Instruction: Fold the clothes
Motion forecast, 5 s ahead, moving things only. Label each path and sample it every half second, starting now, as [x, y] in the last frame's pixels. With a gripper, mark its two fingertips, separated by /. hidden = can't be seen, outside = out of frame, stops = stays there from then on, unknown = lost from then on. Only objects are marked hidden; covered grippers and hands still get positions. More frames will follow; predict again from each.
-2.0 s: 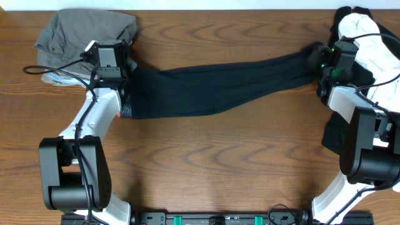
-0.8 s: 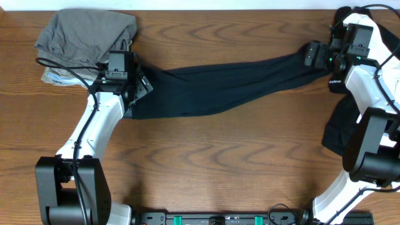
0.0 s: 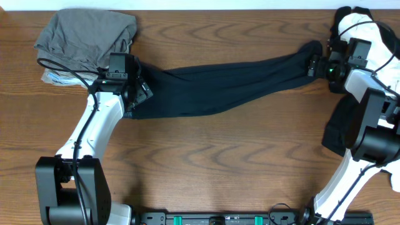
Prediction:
black leggings with red waistband: [208, 88] [212, 88] [233, 89] [237, 89] [225, 90] [221, 91] [221, 91] [221, 91] [221, 91] [221, 91] [228, 92]
robot's left gripper: [117, 105]/[143, 91] [117, 106]/[143, 91] [117, 106]/[143, 92] [117, 106]/[143, 92] [118, 106]/[144, 92] [118, 106]/[144, 91] [118, 105]/[144, 90] [121, 103]/[147, 90] [143, 100]/[167, 94] [150, 92]/[169, 87] [172, 96]/[184, 93]
robot's right gripper: [308, 63]/[327, 66] [315, 67]/[315, 67] [351, 55]/[351, 55] [326, 55]/[326, 55] [266, 61]/[266, 61] [237, 80]/[237, 80] [216, 94]/[234, 90] [214, 93]/[238, 88] [234, 74]/[261, 68] stops

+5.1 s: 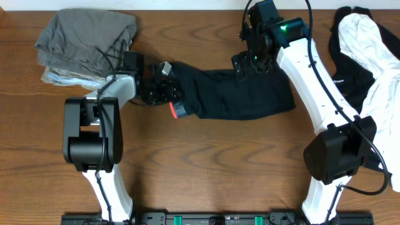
black leggings with red waistband: [230, 92] [217, 90] [205, 91] [198, 94] [191, 96] [189, 97] [187, 98] [186, 98] [188, 97] [195, 96] [196, 95]
robot's left gripper: [178, 97]/[186, 96] [165, 96]/[165, 96] [149, 85]/[150, 85] [143, 86]/[143, 86] [143, 96]/[144, 96] [134, 111]/[147, 103] [111, 115]/[124, 105] [111, 116]/[124, 107] [116, 113]/[128, 104] [137, 103]/[137, 103] [137, 101]/[137, 100]
robot's right gripper: [236, 74]/[262, 68] [237, 75]/[265, 68] [244, 70]/[273, 65] [251, 80]/[267, 79] stops

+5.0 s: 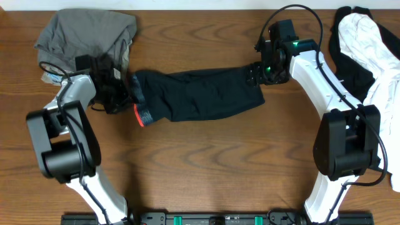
black leggings with red waistband: [196, 95] [192, 94] [180, 99] [175, 98] [180, 98] [188, 96] [197, 95] [205, 94] [209, 91] [230, 87] [229, 86]
robot's left gripper: [137, 101]/[137, 100] [129, 90]/[130, 90] [119, 99]/[120, 99] [113, 91]/[113, 91] [129, 87]/[130, 87] [148, 65]/[149, 65] [196, 64]/[197, 64] [212, 73]/[214, 73] [212, 73]/[239, 75] [161, 63]/[189, 56] [152, 65]/[181, 57]
robot's right gripper: [248, 81]/[266, 80] [248, 83]/[266, 81] [249, 85]/[267, 84] [241, 79]/[241, 79] [233, 82]/[233, 82] [230, 90]/[230, 90] [230, 90]/[230, 90] [230, 90]/[230, 90] [231, 90]/[231, 90] [256, 77]/[271, 83] [249, 83]/[266, 85]

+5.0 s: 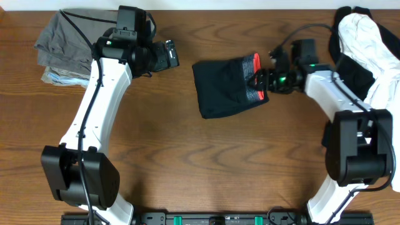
black leggings with red waistband: [229, 86] [232, 87] [234, 87] [235, 87] [236, 87] [231, 85] [202, 75] [186, 70] [178, 67] [175, 65] [173, 65]
robot's left gripper: [152, 65]/[181, 57] [151, 66]/[180, 59] [151, 65]/[180, 59] [173, 70]/[202, 68] [222, 91]/[239, 95] [227, 100]/[232, 101] [192, 80]/[198, 81] [155, 64]/[172, 69] [201, 63]/[218, 76] [203, 75]/[218, 89] [199, 80]/[213, 94]
robot's right gripper: [249, 83]/[266, 85] [261, 91]/[264, 91] [268, 86]/[291, 87] [270, 81]/[292, 86] [294, 69]/[310, 75] [296, 71]/[310, 76] [298, 73]/[313, 78] stops

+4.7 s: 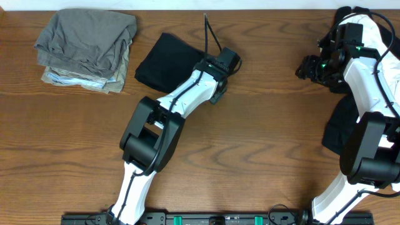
black leggings with red waistband: [175, 65] [171, 64] [168, 63] [168, 50] [134, 25] [81, 19] [28, 14] [43, 22] [68, 25] [92, 22] [65, 19]
robot's left gripper: [201, 80]/[216, 94] [192, 77]/[207, 90] [195, 78]/[196, 79] [183, 59]/[185, 60] outside outside outside outside [77, 2]/[79, 2] [106, 9]/[110, 9] outside
robot's right gripper: [298, 72]/[314, 78] [298, 72]/[313, 78] [298, 73]/[313, 78] [298, 73]/[313, 78] [298, 73]/[313, 78] [291, 74]/[307, 79] [287, 74]/[302, 78] [277, 71]/[293, 74] [272, 73]/[289, 75] stops

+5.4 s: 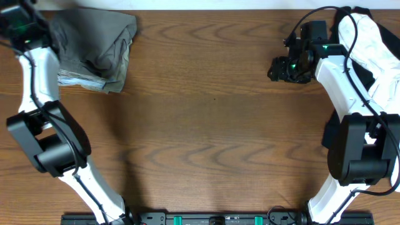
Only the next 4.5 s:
black leggings with red waistband: [17, 14] [26, 11] [46, 15] [66, 20] [76, 21] [76, 22] [77, 23] [80, 27] [89, 27] [107, 24]
stack of folded grey clothes: [86, 50] [86, 50] [86, 50] [86, 50] [86, 50] [86, 50] [86, 50] [87, 50] [95, 50] [111, 48]
robot's left gripper: outside outside outside [77, 4]/[92, 6] [109, 14]/[132, 19] outside outside [78, 25]/[83, 23] [93, 24]/[97, 23] [107, 23]/[111, 22]
robot's right gripper: [270, 74]/[287, 76] [262, 75]/[279, 76] stops

